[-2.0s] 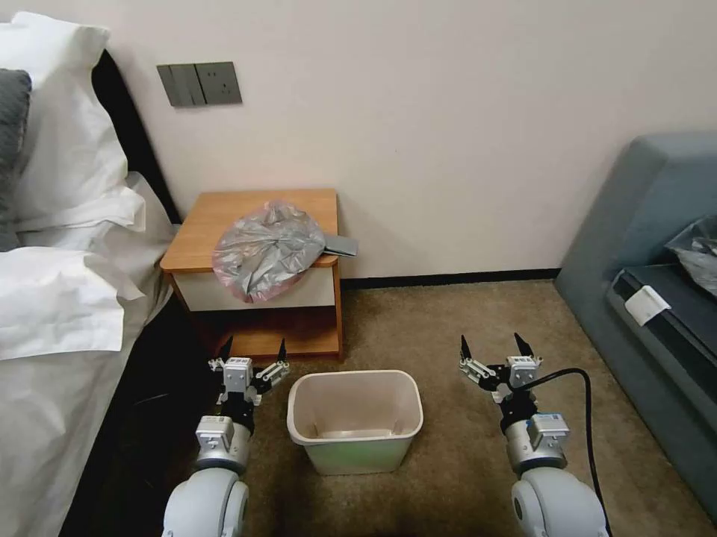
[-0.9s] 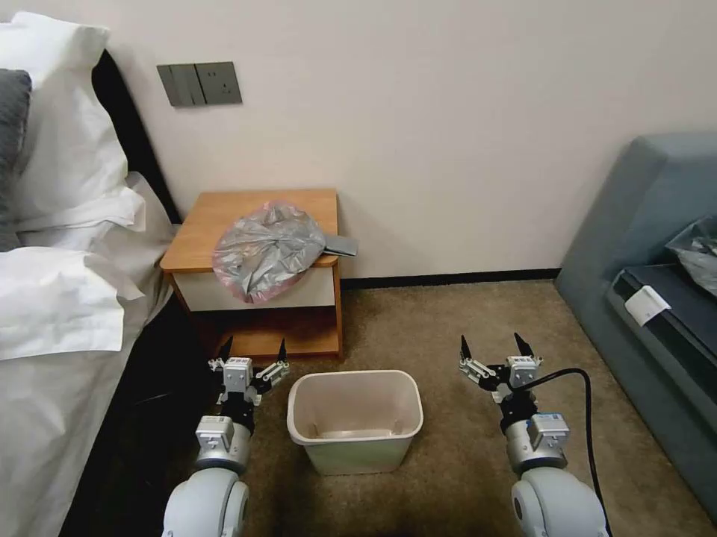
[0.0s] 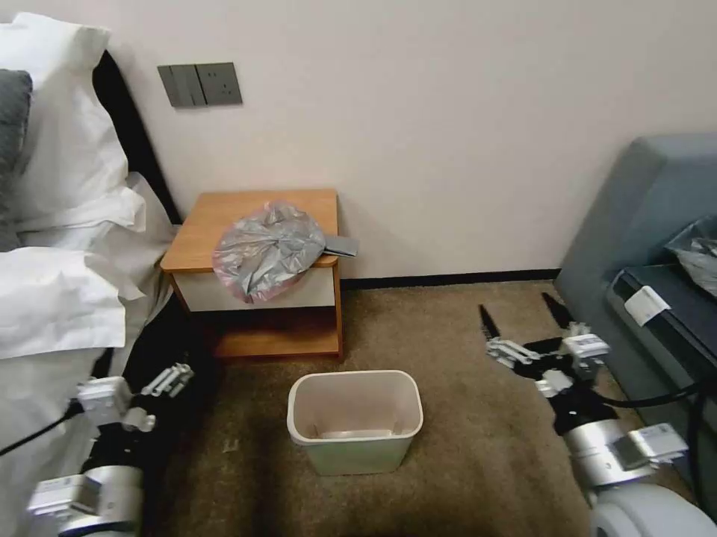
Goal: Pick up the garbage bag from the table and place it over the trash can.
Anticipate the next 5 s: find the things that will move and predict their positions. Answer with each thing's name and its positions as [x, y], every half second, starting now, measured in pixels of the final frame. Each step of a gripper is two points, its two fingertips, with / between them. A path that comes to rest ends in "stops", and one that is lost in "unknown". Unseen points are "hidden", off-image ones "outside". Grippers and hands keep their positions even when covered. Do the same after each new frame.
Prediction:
gray garbage bag: [272, 251] [272, 251] [272, 251] [272, 251] [272, 251] [272, 251] [272, 283] [274, 336] [276, 389] [279, 421] [283, 430]
robot's left gripper: [116, 346]/[186, 336] [149, 360]/[213, 353] [157, 370]/[217, 362] [153, 372]/[213, 363] [155, 375]/[214, 365] [155, 375]/[215, 365] [150, 374]/[211, 364] [131, 363]/[196, 351] [127, 359]/[193, 347] [129, 361]/[195, 350] [136, 364]/[200, 352]
robot's right gripper: [537, 297]/[476, 309] [455, 277]/[408, 308] [412, 243]/[384, 280] [369, 225]/[354, 263] [358, 230]/[349, 258] [345, 244]/[344, 251] [344, 245]/[344, 245] [346, 276]/[346, 277] [343, 353]/[342, 353] [346, 387]/[346, 387] [351, 396]/[351, 396]

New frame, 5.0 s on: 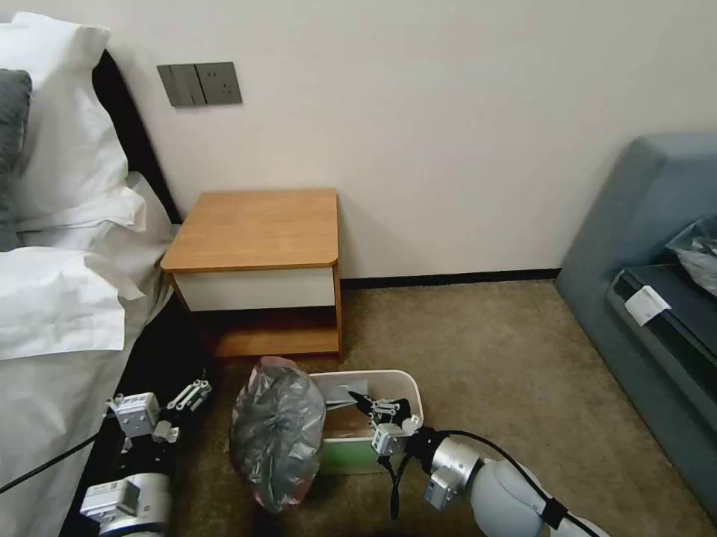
gray garbage bag: [283, 430] [282, 430] [281, 421] [286, 419] [297, 421] [301, 422] [304, 425] [307, 427] [310, 422] stops
robot's left gripper: [136, 364]/[200, 352] [153, 366]/[213, 356] [172, 365]/[229, 356] [221, 384]/[274, 381] [235, 394]/[287, 391] [252, 378]/[304, 375] [255, 401]/[301, 393] [265, 411]/[309, 401] [263, 407]/[302, 396] [279, 401]/[304, 393] [294, 399]/[298, 398]
robot's right gripper: [351, 396]/[351, 396] [375, 380]/[367, 402] [434, 340]/[411, 388] [440, 317]/[404, 364] [431, 320]/[396, 366] [433, 318]/[398, 363] [436, 317]/[399, 360] [445, 319]/[407, 363] stops

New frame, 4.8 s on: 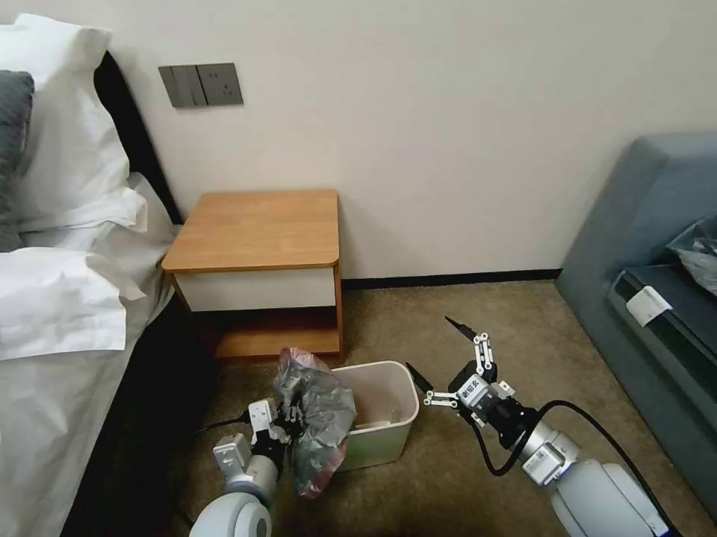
gray garbage bag: [316, 418] [310, 426] [279, 393] [266, 381] [267, 377] [267, 374] [266, 370] [264, 365] [262, 356] [259, 347] [258, 338]
pale green trash can: [354, 415] [350, 417] [320, 385] [308, 377] [309, 376] [308, 374] [306, 373] [301, 370] [291, 366] [281, 362] [284, 353]
robot's left gripper: [294, 399]/[301, 397] [289, 400]/[293, 398] [250, 361]/[254, 360] [239, 350]/[245, 350] [243, 348]/[248, 347] [238, 345]/[244, 345] [233, 343]/[239, 343] [240, 340]/[245, 341] [233, 337]/[238, 337] [208, 337]/[213, 337] [197, 333]/[202, 332]
robot's right gripper: [447, 321]/[409, 366] [439, 321]/[400, 367] [374, 315]/[329, 362] [305, 319]/[274, 377] [290, 315]/[267, 359] [282, 330]/[275, 344] [280, 329]/[280, 329] [305, 292]/[305, 293] [323, 280]/[323, 280] [355, 278]/[342, 300] [354, 318]/[313, 342]

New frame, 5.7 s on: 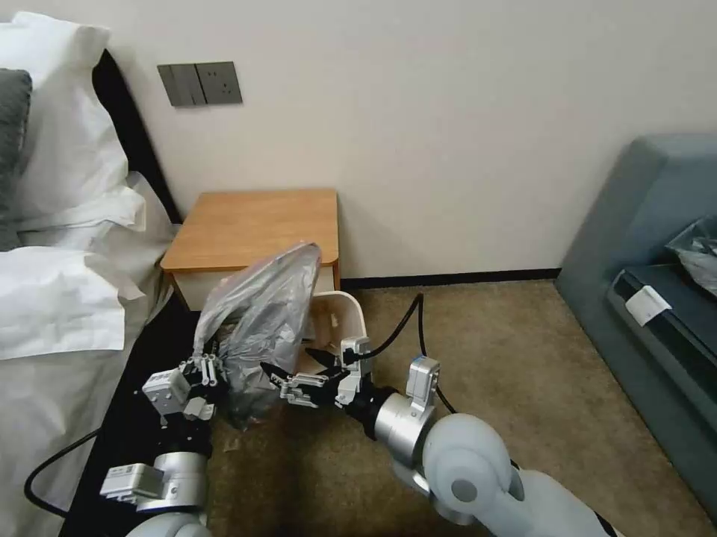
gray garbage bag: [258, 327] [258, 330] [254, 333] [253, 323] [251, 327] [249, 331] [248, 333] [255, 336] [261, 338] [267, 340] [275, 336]
pale green trash can: [289, 339] [288, 339] [283, 339] [273, 336] [264, 332] [254, 329] [250, 329] [256, 331] [261, 333] [267, 334] [275, 332]
robot's left gripper: [207, 326]/[212, 325] [207, 328]/[212, 327] [202, 329]/[207, 328] [190, 328]/[195, 327] [171, 323]/[176, 321] [164, 319]/[169, 318] [160, 320]/[165, 319] [179, 321]/[184, 320] [183, 322]/[188, 321] stops
robot's right gripper: [307, 353]/[264, 367] [295, 349]/[273, 357] [286, 351]/[285, 352] [298, 345]/[298, 345] [332, 360]/[332, 360] [350, 362]/[349, 362] [375, 325]/[346, 348] [366, 306]/[322, 345] [348, 313]/[322, 335] [335, 321]/[334, 322] [345, 300]/[345, 300]

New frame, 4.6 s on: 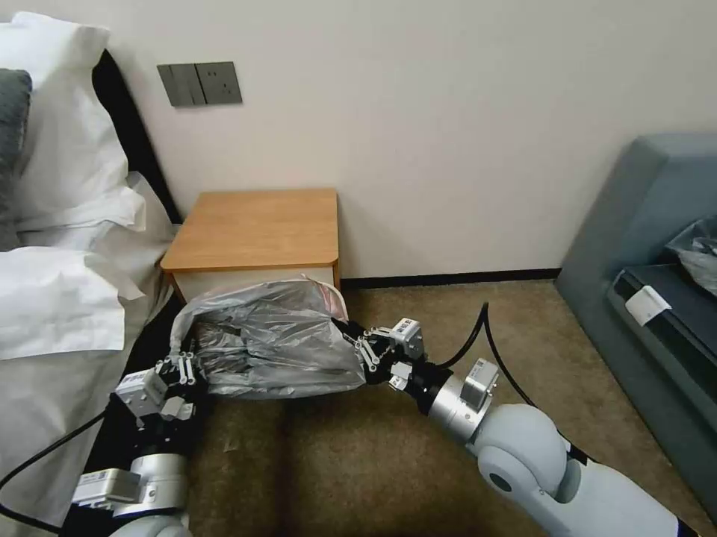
gray garbage bag: [268, 340] [276, 335] [285, 330] [292, 326] [295, 324] [291, 322] [277, 320] [281, 333] [283, 348] [288, 358] [292, 362]
pale green trash can: [268, 334] [277, 332] [286, 329] [292, 327] [295, 326] [291, 324] [277, 321] [282, 334] [285, 350] [289, 362] [293, 365]
robot's left gripper: [183, 323]/[188, 322] [190, 322]/[194, 321] [196, 313]/[200, 312] [221, 309]/[225, 307] [221, 305]/[225, 303] [203, 310]/[208, 307] [196, 318]/[200, 317] [203, 324]/[207, 323] [211, 330]/[216, 329] [221, 341]/[226, 341] [228, 341]/[232, 341]
robot's right gripper: [335, 321]/[334, 321] [348, 296]/[348, 296] [362, 290]/[361, 290] [365, 292]/[365, 292] [367, 293]/[367, 293] [384, 286]/[371, 296] [416, 270]/[377, 298] [411, 239]/[363, 279] [335, 306]/[322, 330] [307, 346]/[307, 346] [297, 359]/[297, 359]

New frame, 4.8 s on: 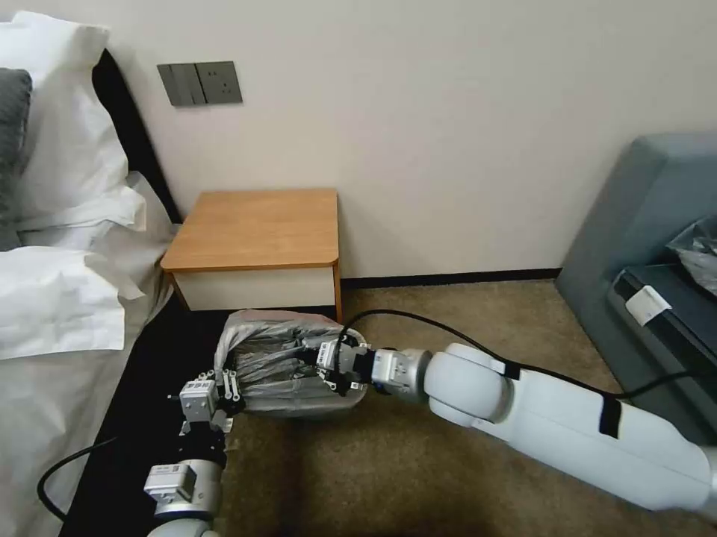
gray garbage bag: [290, 362] [295, 361] [294, 365] [292, 368] [291, 375] [298, 383] [315, 387] [326, 397] [331, 411] [336, 425] [333, 413]
pale green trash can: [291, 366] [296, 365] [295, 367] [292, 371] [292, 379] [299, 388] [315, 392] [326, 402] [331, 417] [336, 431] [333, 423]
robot's left gripper: [226, 342]/[231, 342] [233, 340]/[237, 340] [232, 340]/[236, 340] [226, 345]/[230, 344] [222, 359]/[226, 359] [228, 370]/[232, 369] [250, 374]/[253, 373] [259, 400]/[262, 399] [264, 408]/[268, 407] [265, 414]/[279, 410] [247, 413]/[286, 403]
robot's right gripper: [298, 357]/[298, 357] [288, 356]/[288, 356] [275, 363]/[275, 364] [271, 367]/[271, 367] [303, 356]/[303, 357] [349, 341]/[349, 341] [379, 322]/[376, 326] [432, 306]/[406, 325] [454, 306]/[411, 326] stops

